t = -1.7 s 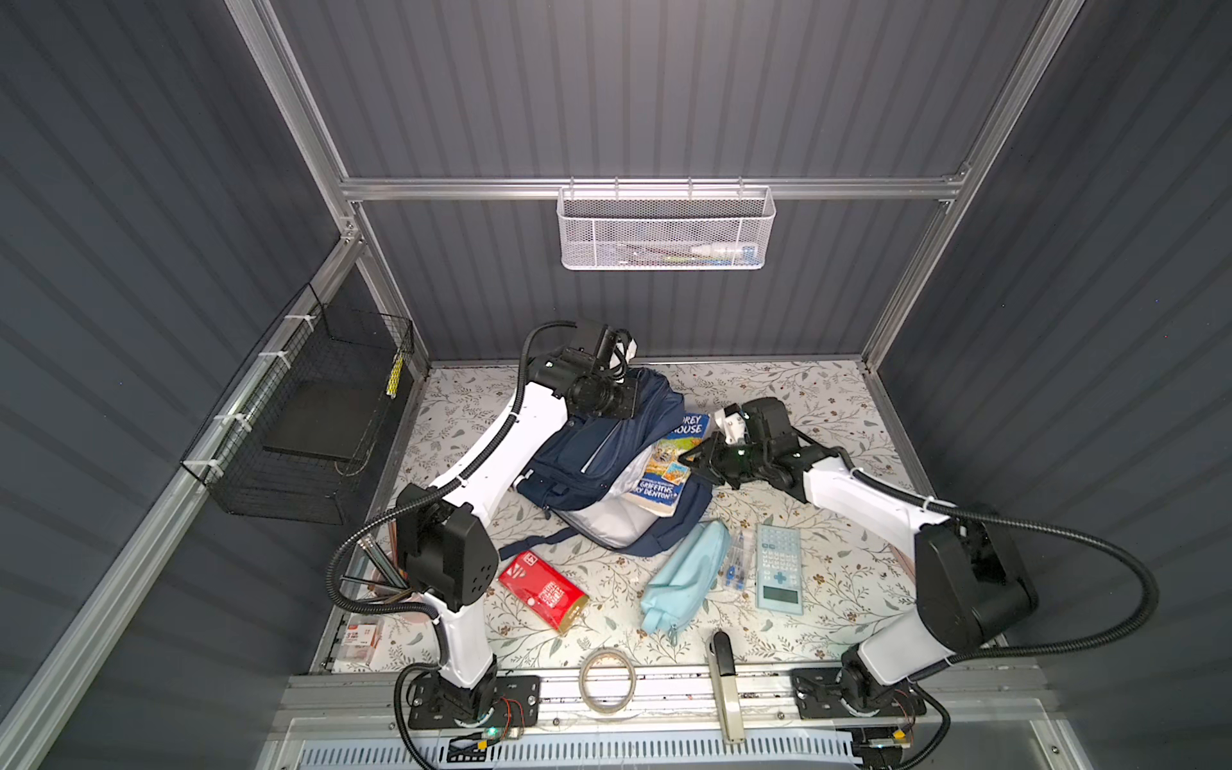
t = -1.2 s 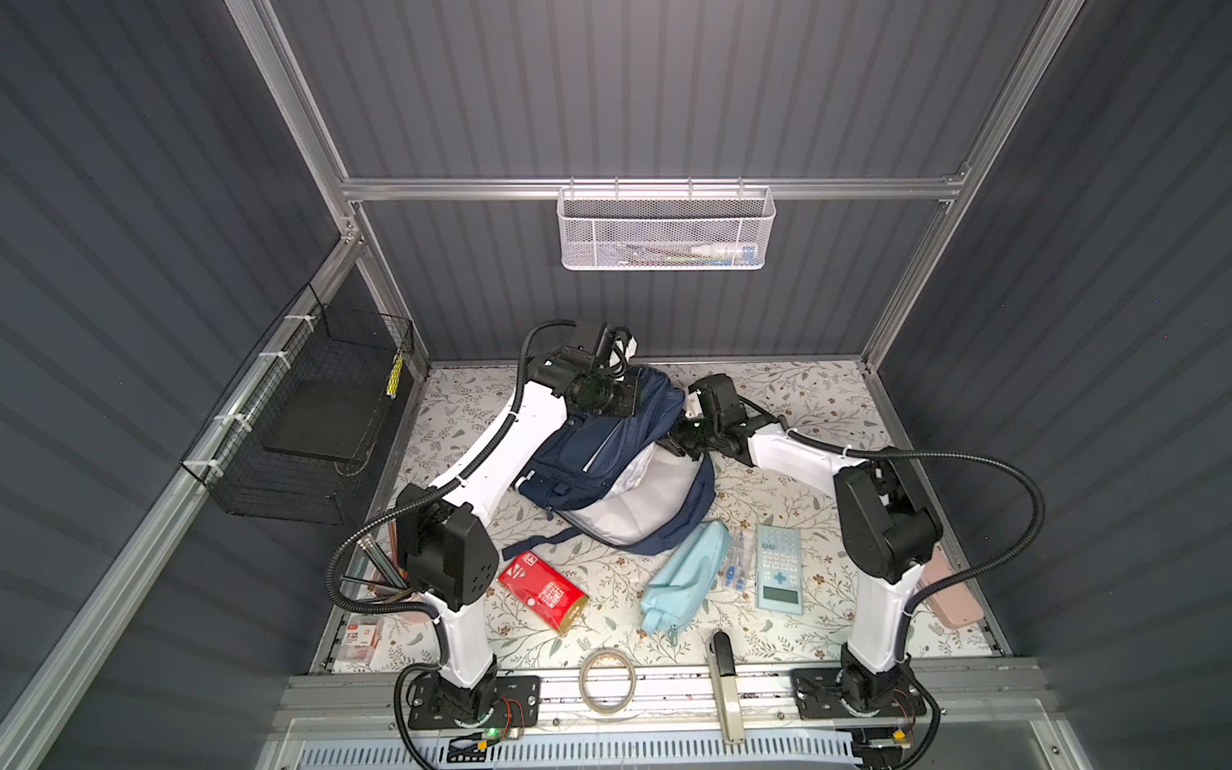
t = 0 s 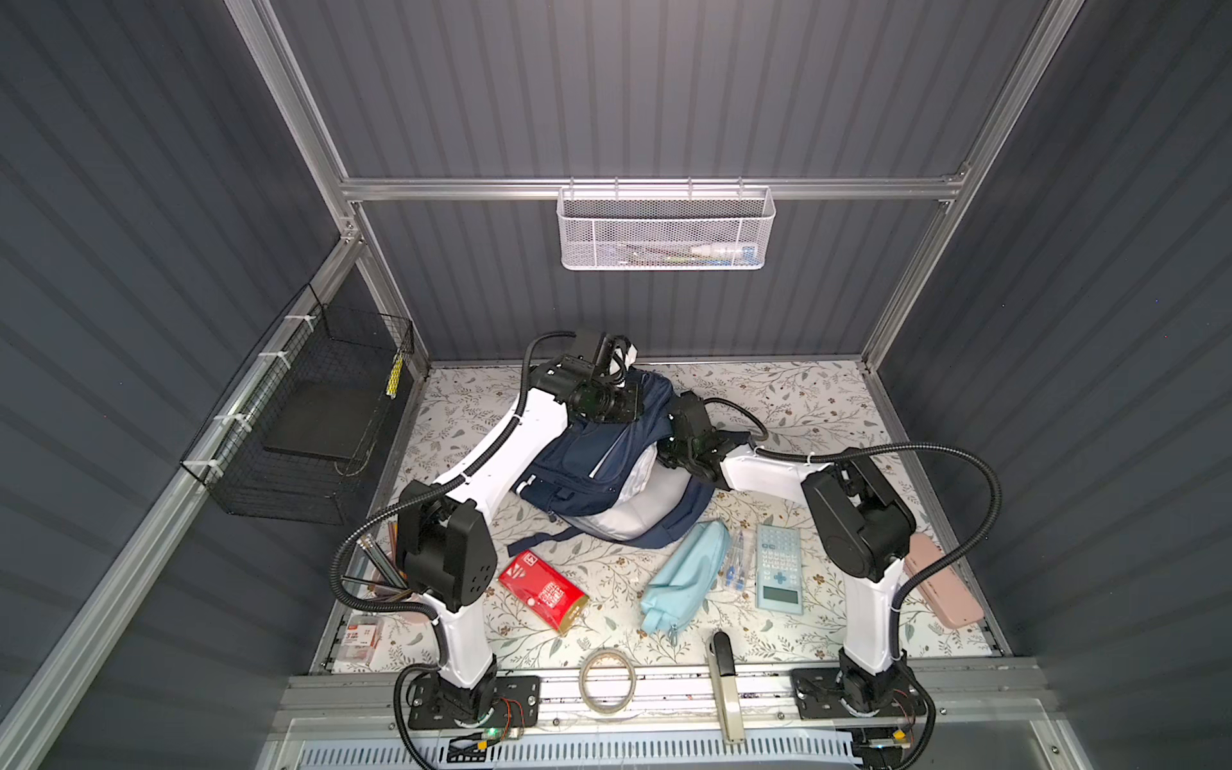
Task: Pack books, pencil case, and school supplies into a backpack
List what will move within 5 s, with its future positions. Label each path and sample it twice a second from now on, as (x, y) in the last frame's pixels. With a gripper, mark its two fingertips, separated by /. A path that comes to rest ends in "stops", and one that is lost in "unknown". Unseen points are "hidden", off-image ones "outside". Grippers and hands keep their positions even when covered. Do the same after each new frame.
navy blue backpack: (614, 462) (614, 461) (614, 459) (614, 457) (612, 452) (611, 448) (610, 445) stops
robot's left gripper: (641, 412)/(642, 412) (641, 411)/(642, 411) (640, 410)/(641, 410) (643, 419)/(665, 417) (589, 419)/(628, 415) (549, 479)/(585, 467) (525, 516)/(550, 491) (536, 507)/(547, 493) (548, 489)/(548, 488) stops
robot's right gripper: (628, 427)/(644, 441) (622, 431)/(631, 439) (677, 444)/(693, 459) (701, 480)/(727, 499) (685, 466)/(709, 482) (702, 421)/(725, 437) (697, 443)/(736, 452) (648, 499)/(689, 494) (597, 524)/(633, 512) (556, 529)/(587, 518) (564, 514)/(590, 507)

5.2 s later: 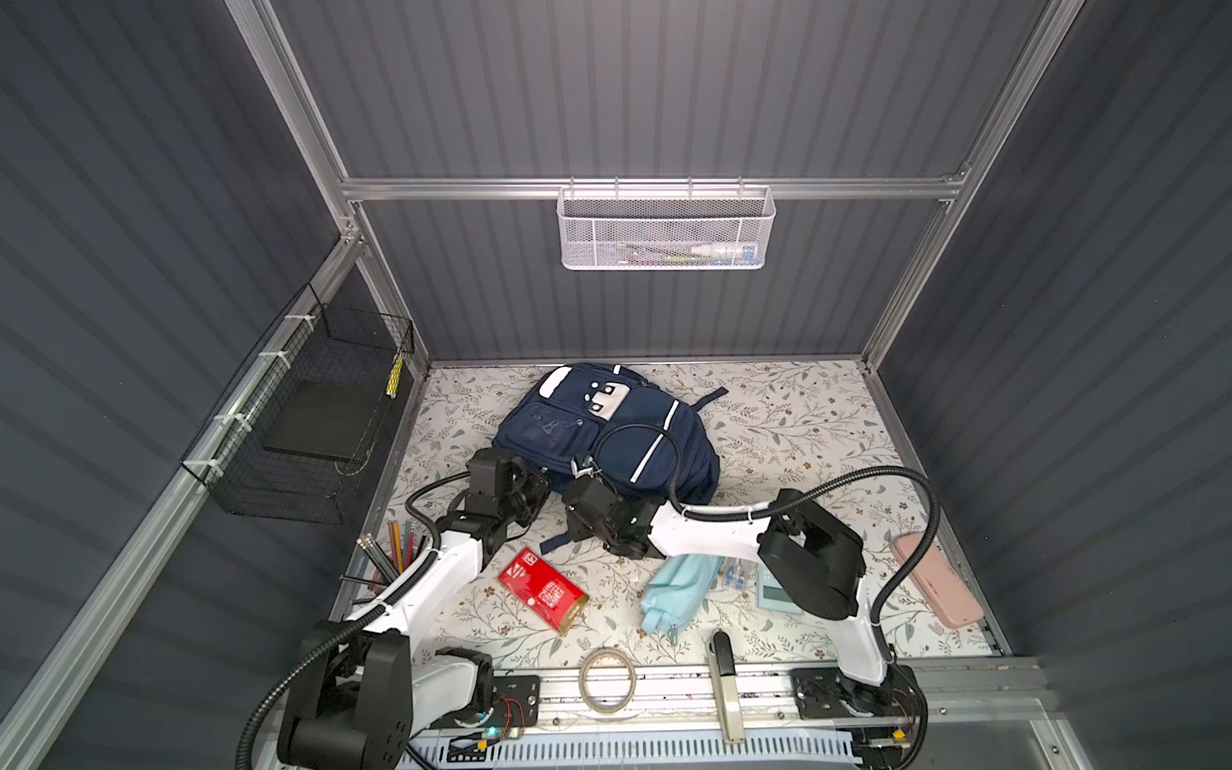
navy blue backpack: (610, 437) (609, 437) (610, 439) (610, 439) (610, 437) (611, 439) (612, 439) (614, 437) (614, 441) (606, 444) (581, 445)
robot's left gripper: (551, 480)/(551, 479) (551, 489)/(551, 489) (552, 489)/(552, 488) (552, 482)/(552, 482) (555, 478)/(555, 477) (556, 475)/(556, 475) (557, 477)/(557, 477) (559, 481)/(559, 480) (554, 485)/(554, 485) (544, 488)/(545, 485) (512, 476)/(532, 437)
robot's right gripper: (571, 506)/(584, 502) (603, 504)/(603, 504) (572, 523)/(595, 512) (561, 506)/(588, 495) (573, 525)/(608, 513) (554, 509)/(591, 497) (581, 497)/(583, 496) (598, 516)/(600, 516) (630, 537)/(631, 536) (679, 524)/(681, 524) (594, 529)/(595, 529)

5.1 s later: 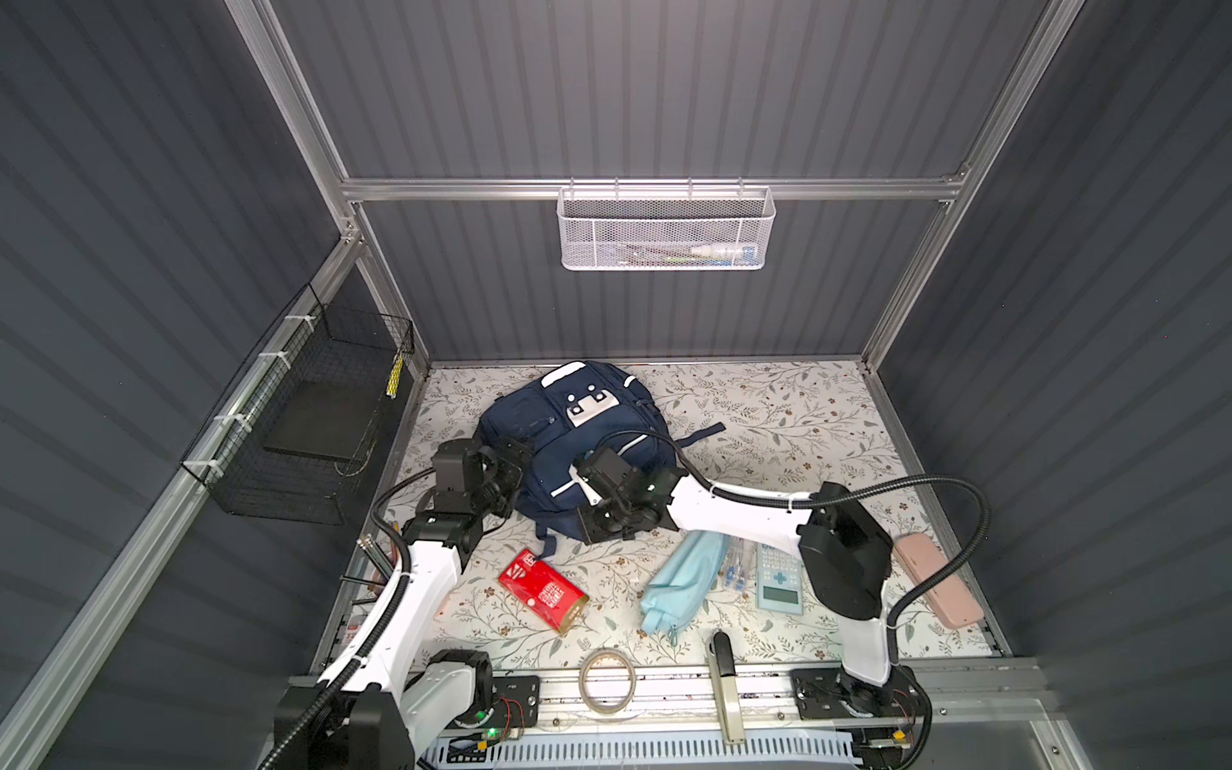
navy blue backpack: (576, 445) (570, 436) (570, 438) (570, 441) (576, 446) (598, 449) stops
robot's left gripper: (517, 486)/(533, 446) (555, 523)/(562, 501) (557, 509)/(558, 509) (551, 502)/(551, 502) (531, 510)/(535, 500) (509, 513)/(528, 470) (549, 524)/(558, 496) (555, 503)/(556, 501) (553, 498)/(554, 496) (543, 499)/(544, 497) (536, 504)/(539, 496)
robot's right gripper: (578, 526)/(579, 525) (562, 528)/(563, 528) (584, 530)/(585, 529) (654, 490)/(654, 490) (650, 506)/(651, 505) (584, 521)/(586, 520) (571, 526)/(572, 525) (602, 521)/(603, 521) (664, 499)/(665, 498) (675, 493)/(676, 493) (659, 513)/(660, 513)

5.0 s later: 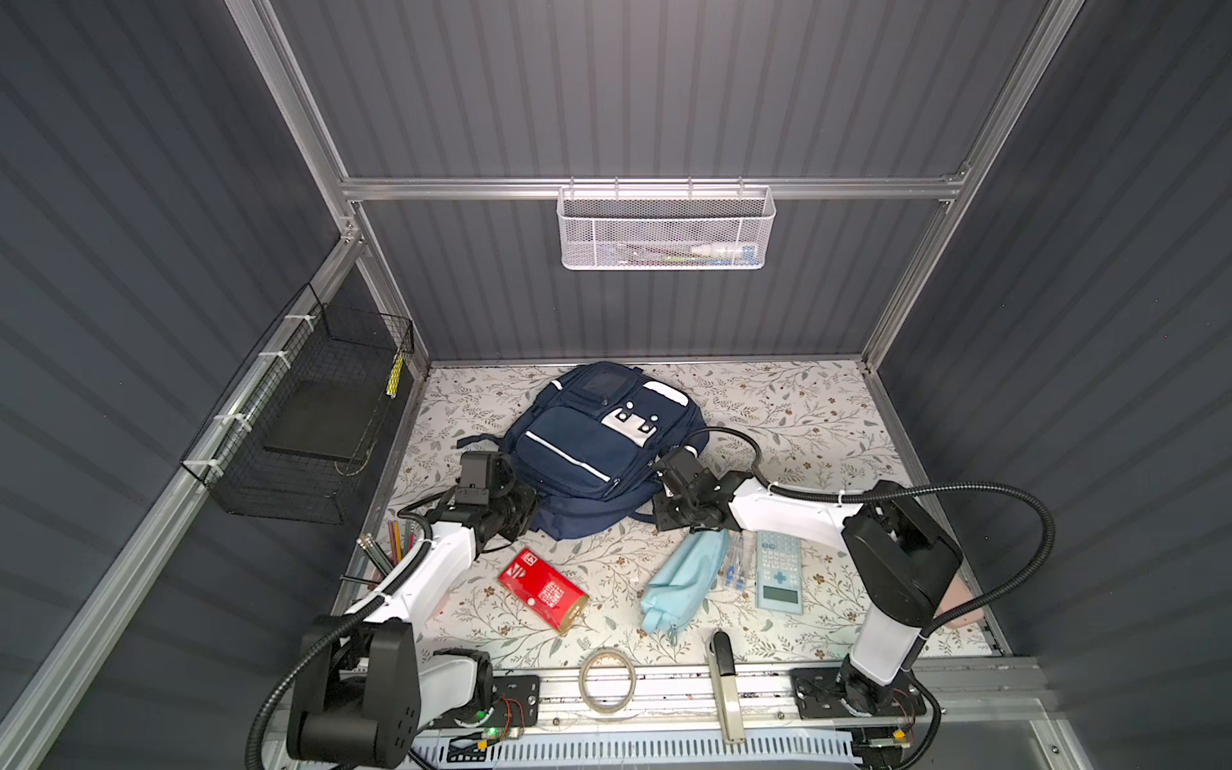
robot's left gripper: (536, 504)/(539, 496) (500, 480)/(523, 441) (584, 466)/(613, 442) (638, 493)/(659, 475) (632, 491)/(649, 475) (631, 492)/(646, 479) (641, 489)/(642, 488) (630, 492)/(631, 491) (611, 501)/(612, 500) (616, 493)/(617, 493) (619, 490)/(620, 490)
robot's right gripper: (659, 513)/(660, 513) (626, 525)/(650, 517) (694, 453)/(733, 455) (672, 436)/(704, 448) (659, 450)/(682, 466) (663, 449)/(664, 450) (663, 451)/(664, 451) (675, 449)/(676, 449) (690, 443)/(691, 444) (697, 426)/(728, 422) (645, 493)/(656, 459)

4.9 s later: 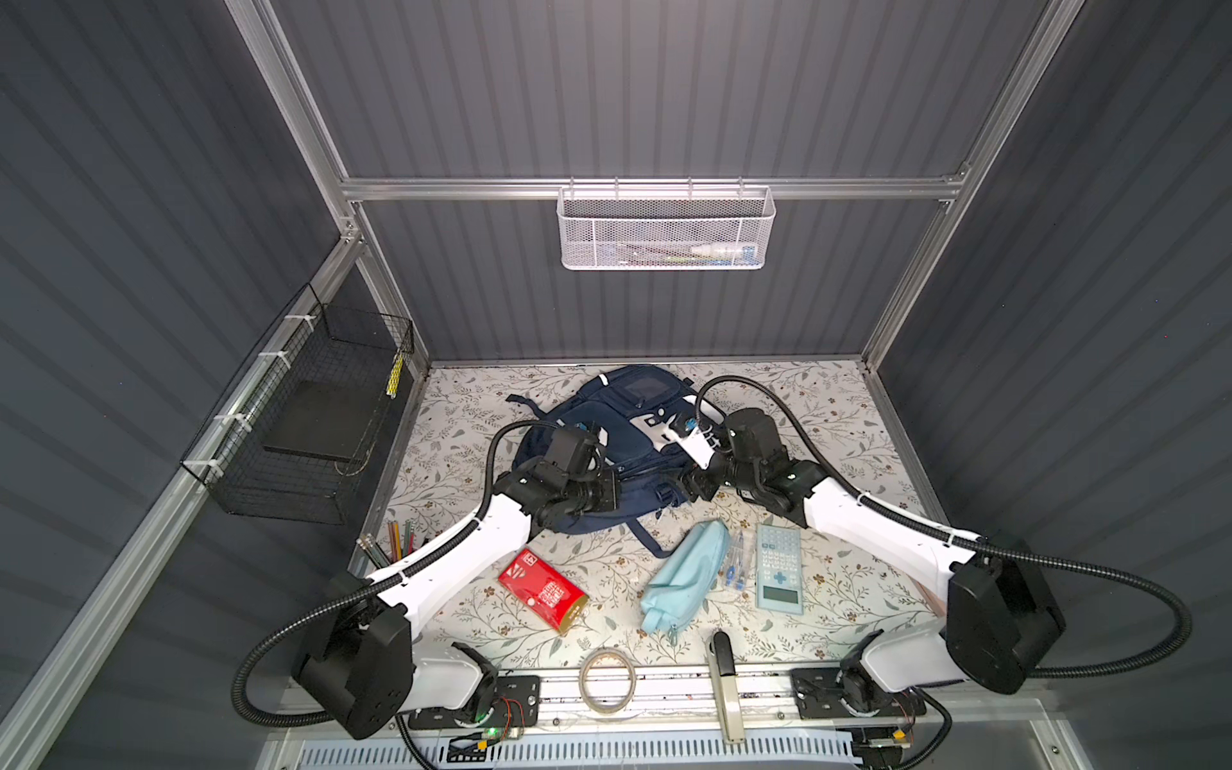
robot's left gripper: (617, 491)/(619, 491) (615, 492)/(617, 492) (604, 498)/(605, 498) (565, 482)/(567, 482) (601, 491)/(602, 491) (611, 506)/(612, 506) (611, 501)/(612, 501) (571, 492)/(572, 491) (583, 485)/(585, 485) (611, 500)/(613, 500) (613, 501)/(615, 502)
robot's right gripper: (660, 475)/(679, 445) (631, 494)/(635, 473) (635, 486)/(635, 486) (672, 477)/(672, 477) (689, 459)/(694, 445) (665, 485)/(676, 453) (632, 501)/(633, 488) (662, 482)/(662, 481) (673, 467)/(673, 466) (670, 470)/(682, 440) (631, 504)/(633, 475)

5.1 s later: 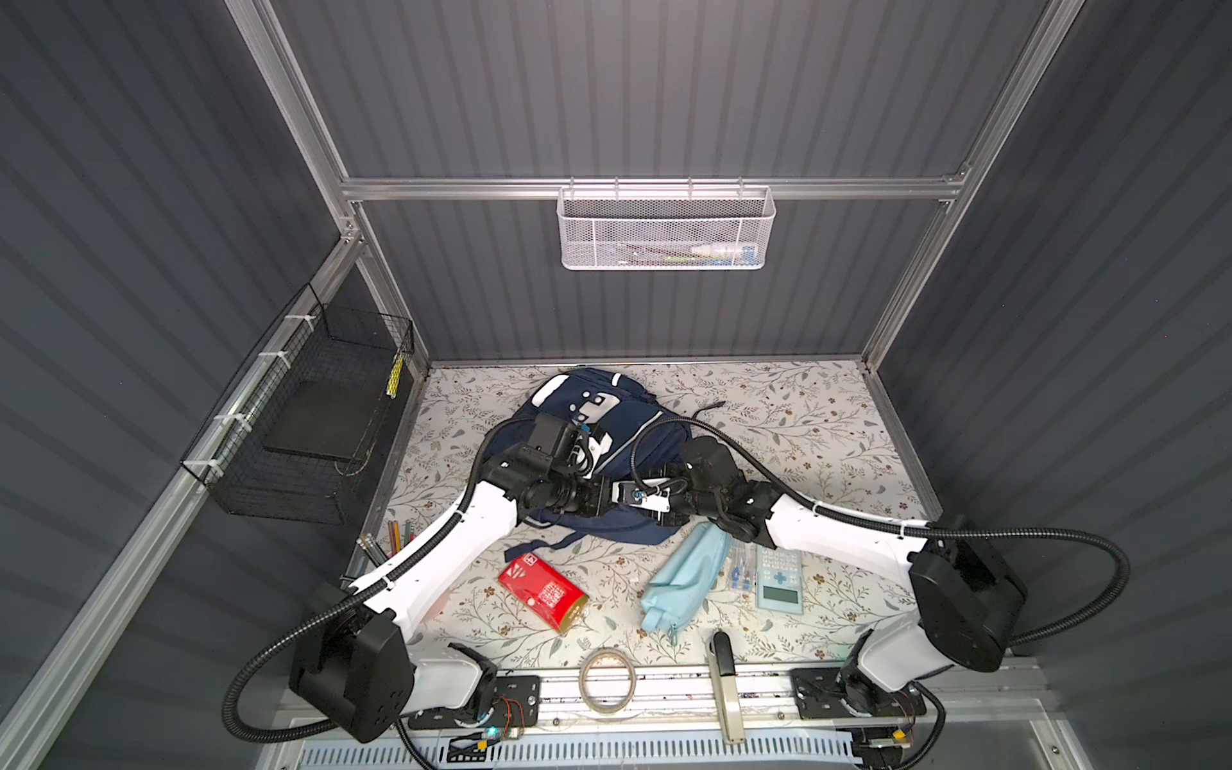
robot's left gripper: (612, 503)/(614, 503) (565, 492)/(567, 491) (550, 487)/(552, 487) (518, 471)/(563, 462) (608, 456)/(652, 476) (628, 459)/(656, 478) (634, 443)/(634, 444) (625, 433)/(626, 434) (628, 438)/(629, 438) stops
robot's right gripper: (627, 500)/(628, 484) (635, 490)/(635, 489) (642, 492)/(642, 491) (647, 487)/(657, 455) (728, 449)/(758, 439) (743, 479)/(773, 478) (742, 494)/(773, 495) (738, 523)/(771, 532) (699, 564)/(728, 576) (701, 563)/(706, 565) (711, 532)/(712, 532)

